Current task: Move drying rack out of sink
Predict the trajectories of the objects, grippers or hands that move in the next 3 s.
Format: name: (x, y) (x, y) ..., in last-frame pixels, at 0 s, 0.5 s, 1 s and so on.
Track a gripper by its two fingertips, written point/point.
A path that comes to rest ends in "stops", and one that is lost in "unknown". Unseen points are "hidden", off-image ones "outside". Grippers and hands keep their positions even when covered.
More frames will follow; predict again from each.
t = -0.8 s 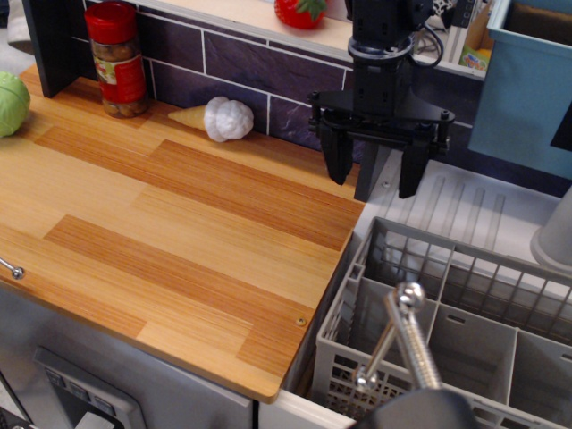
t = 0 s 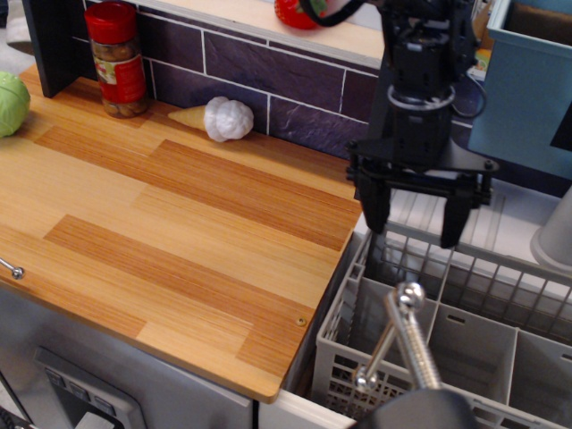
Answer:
gray plastic drying rack: (463, 336) (463, 336) (467, 338) (478, 342) (483, 311) (446, 254) (424, 220)
black robot gripper: (377, 232)/(448, 248) (412, 273)/(485, 287) (437, 299)/(500, 312) (449, 305)/(485, 313) (464, 264)/(484, 268) (411, 167)/(434, 173) (380, 109)/(403, 115)

